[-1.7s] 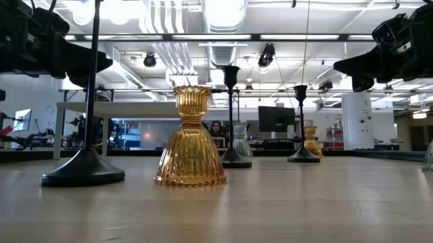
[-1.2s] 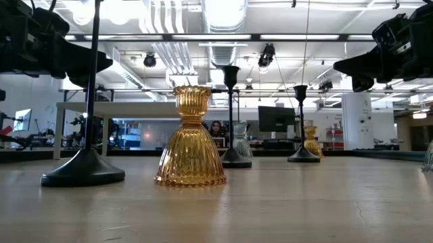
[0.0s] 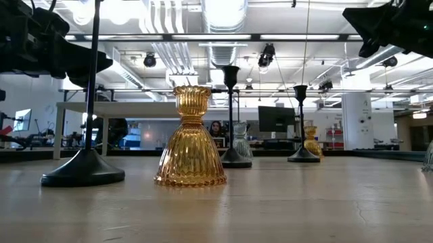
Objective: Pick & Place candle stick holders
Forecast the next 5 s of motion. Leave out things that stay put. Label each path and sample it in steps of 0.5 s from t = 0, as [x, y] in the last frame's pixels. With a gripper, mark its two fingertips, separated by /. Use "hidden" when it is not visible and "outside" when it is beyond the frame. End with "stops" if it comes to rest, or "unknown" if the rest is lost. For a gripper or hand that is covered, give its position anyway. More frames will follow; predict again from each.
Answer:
robot's left gripper: [112, 72]/[106, 67] [112, 77]/[105, 72] [114, 67]/[108, 60] [116, 65]/[111, 57] [102, 73]/[94, 62] [86, 83]/[70, 69] [90, 85]/[71, 73] [103, 69]/[82, 56] [103, 59]/[77, 42] [111, 35]/[85, 18] [116, 18]/[90, 0]
robot's right gripper: [344, 11]/[344, 11] outside [294, 20]/[294, 20] [283, 21]/[283, 21] [300, 21]/[300, 21] [301, 26]/[301, 26] [302, 25]/[302, 25] [302, 27]/[302, 27] stops

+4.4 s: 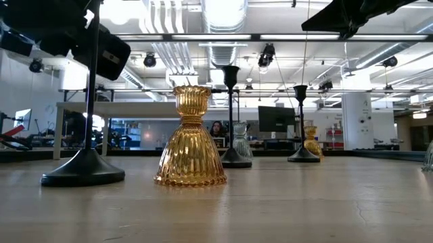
tall black candlestick holder: [89, 89] [89, 89] [90, 89] [114, 77] [143, 61] [131, 34] [122, 45] [122, 64] [124, 74] [122, 70] [119, 68]
robot's left gripper: [109, 40]/[83, 23] [115, 20]/[89, 2] [110, 14]/[97, 5] [126, 11]/[124, 9] [153, 12]/[153, 12] outside [121, 26]/[122, 26] [126, 59]/[127, 59] [126, 58]/[127, 57] [124, 56]/[125, 56] [118, 49]/[119, 49]
robot's right gripper: [302, 28]/[302, 28] [302, 28]/[302, 28] [302, 28]/[302, 28] [302, 30]/[302, 30] [303, 35]/[303, 35] [302, 40]/[302, 40] [299, 40]/[299, 40] [299, 41]/[299, 41] [301, 48]/[301, 48] [302, 52]/[302, 52] [300, 48]/[300, 48]

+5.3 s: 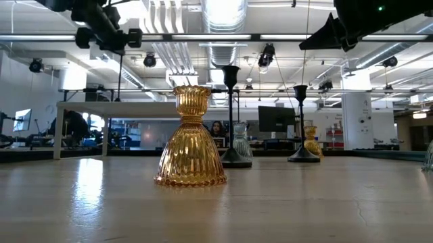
robot's left gripper: [121, 53]/[122, 53] [117, 57]/[118, 57] [119, 60]/[120, 61] [116, 62]/[122, 62] [112, 60]/[124, 61] [97, 51]/[108, 51] [115, 35]/[115, 21] [131, 20]/[120, 0] [153, 15]/[143, 1] [179, 44]/[173, 33] [198, 84]/[198, 78]

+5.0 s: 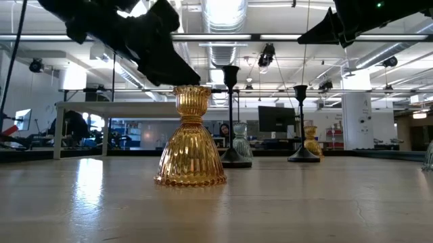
medium black candlestick holder: [231, 117] [231, 117] [231, 117] [231, 115] [221, 85] [153, 42] [106, 45] [92, 40] [120, 42] [156, 74] [172, 92]
robot's left gripper: [199, 86]/[199, 81] [216, 100]/[219, 96] [229, 110]/[234, 107] [232, 109]/[234, 107] [224, 70]/[224, 70] [153, 34]/[153, 33] [109, 40]/[109, 40] [94, 41]/[95, 41] [134, 37]/[134, 36] [162, 65]/[162, 64] [178, 82]/[178, 82]

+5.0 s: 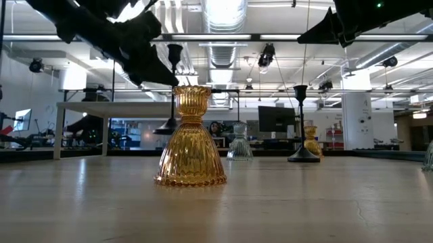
medium black candlestick holder: [173, 90] [172, 109] [174, 114] [175, 119] [166, 119] [169, 120] stops
robot's left gripper: [178, 82]/[178, 82] [177, 102]/[177, 102] [183, 114]/[183, 113] [178, 108]/[179, 106] [164, 54]/[166, 47] [153, 41]/[156, 35] [149, 36]/[154, 31] stops
robot's right gripper: [298, 41]/[298, 41] [298, 41]/[298, 41] [298, 41]/[298, 42] [298, 42]/[298, 42] [298, 41]/[298, 41] [297, 39]/[297, 39] [316, 52]/[316, 52] [334, 78]/[339, 78] [322, 86]/[332, 86] [325, 105]/[334, 105] [319, 128]/[329, 129]

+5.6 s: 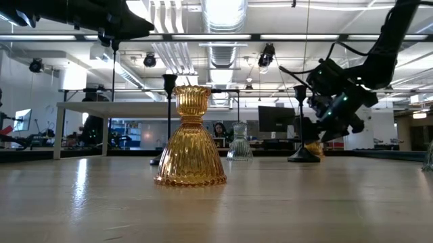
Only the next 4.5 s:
amber glass candlestick holder: [311, 142] [311, 142] [309, 131] [303, 104] [298, 76] [279, 44] [249, 15] [204, 22] [197, 28] [190, 25]
robot's left gripper: [149, 33]/[154, 28] [149, 33]/[154, 29] [149, 34]/[154, 29] [149, 37]/[153, 32] [149, 40]/[153, 35] [154, 31]/[155, 24] [155, 29]/[154, 20] [154, 34]/[153, 26] [154, 32]/[153, 23] [164, 32]/[161, 22]
robot's right gripper: [307, 144]/[322, 142] [302, 137]/[315, 137] [293, 143]/[305, 143] [296, 136]/[302, 136] [298, 90]/[304, 90] [282, 7]/[280, 15] outside/[239, 4] [197, 2]/[195, 9] [189, 12]/[186, 19] [184, 7]/[182, 13]

